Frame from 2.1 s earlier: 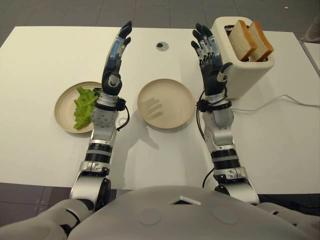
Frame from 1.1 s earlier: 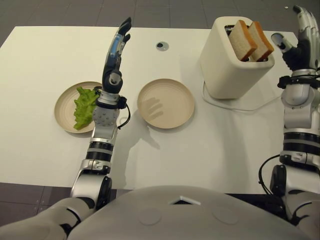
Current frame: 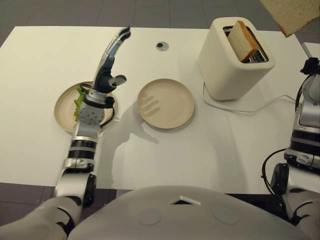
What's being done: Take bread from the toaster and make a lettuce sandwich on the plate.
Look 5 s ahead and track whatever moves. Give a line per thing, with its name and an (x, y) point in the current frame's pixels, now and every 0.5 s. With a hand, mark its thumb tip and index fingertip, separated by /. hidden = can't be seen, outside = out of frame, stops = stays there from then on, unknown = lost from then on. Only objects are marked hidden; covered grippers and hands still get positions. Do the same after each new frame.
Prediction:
slice of white bread: (293, 7) (177, 73) (160, 106) (169, 88) (168, 103) (164, 99) stops
green lettuce leaf: (89, 106) (90, 106) (88, 110) (90, 109) (88, 108) (88, 107) (95, 106) (115, 106) (119, 106) (120, 106) (119, 102)
left robot hand: (125, 79)/(130, 29) (101, 106)/(97, 83) (94, 112)/(98, 100) (96, 110)/(100, 98) (93, 109)/(97, 97) (99, 111)/(95, 95) (98, 102)/(99, 91) (103, 89)/(105, 81) (133, 96)/(136, 83) (131, 116)/(134, 91) (128, 111)/(131, 96)
right robot hand: (319, 10)/(319, 1) (194, 63)/(197, 50) (170, 100)/(174, 90) (182, 80)/(186, 70) (178, 97)/(182, 86) (196, 79)/(194, 69) (202, 75)/(196, 64) (202, 74)/(196, 63) stops

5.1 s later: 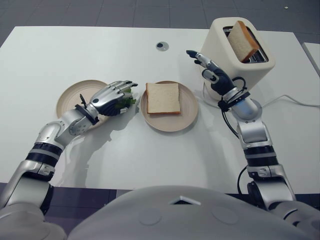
slice of white bread: (163, 98) (163, 98) (163, 98) (163, 98) (163, 102) (162, 107) (162, 112) stops
slice of white bread: (242, 43) (242, 43) (242, 43) (242, 43) (242, 43) (242, 43) (242, 43) (242, 43) (244, 39) (247, 34) (243, 24)
green lettuce leaf: (118, 101) (132, 90) (146, 89) (149, 89) (149, 90) (150, 91) (160, 100) (165, 105) stops
round beige plate: (169, 106) (169, 106) (169, 106) (170, 106) (165, 109) (159, 113) stops
left robot hand: (127, 109)/(131, 97) (141, 93)/(144, 81) (172, 99)/(175, 92) (181, 112)/(188, 83) (170, 106)/(176, 82) (155, 95)/(159, 84) (167, 107)/(171, 99) (169, 119)/(179, 91) (165, 116)/(176, 80) (159, 109)/(169, 71) (153, 102)/(163, 62)
right robot hand: (203, 73)/(195, 61) (203, 73)/(195, 61) (203, 73)/(195, 62) (203, 73)/(194, 63) (202, 74)/(194, 63) (202, 74)/(194, 64) (202, 74)/(194, 64) (202, 74)/(194, 64) (218, 60)/(216, 49) (237, 43)/(243, 32) (253, 23)/(264, 13)

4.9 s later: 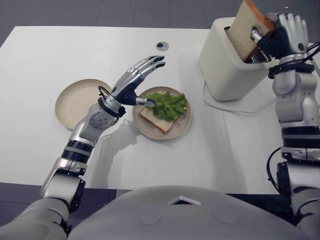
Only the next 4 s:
slice of white bread: (163, 113) (163, 113) (163, 113) (163, 115) (164, 120) (164, 120) (164, 113) (165, 99) (165, 86)
slice of white bread: (249, 31) (215, 18) (172, 77) (167, 102) (166, 110) (166, 113) (166, 107) (166, 94) (166, 82)
green lettuce leaf: (166, 106) (166, 106) (166, 106) (166, 107) (166, 111) (166, 111) (166, 103) (167, 91) (167, 78)
round beige plate: (162, 113) (162, 113) (162, 113) (162, 114) (164, 119) (164, 119) (164, 111) (165, 98) (165, 84)
left robot hand: (155, 104)/(165, 64) (138, 94)/(151, 52) (112, 91)/(134, 50) (147, 129)/(169, 96) (152, 143)/(170, 117) (155, 138)/(163, 126) (146, 127)/(155, 108) (129, 111)/(146, 72) (113, 95)/(137, 36)
right robot hand: (253, 30)/(265, 17) (242, 14)/(249, 11) (187, 72)/(192, 62) (176, 96)/(181, 89) (174, 101)/(178, 93) (184, 97)/(185, 90) (199, 93)/(193, 77) (217, 91)/(203, 59) (235, 89)/(214, 40)

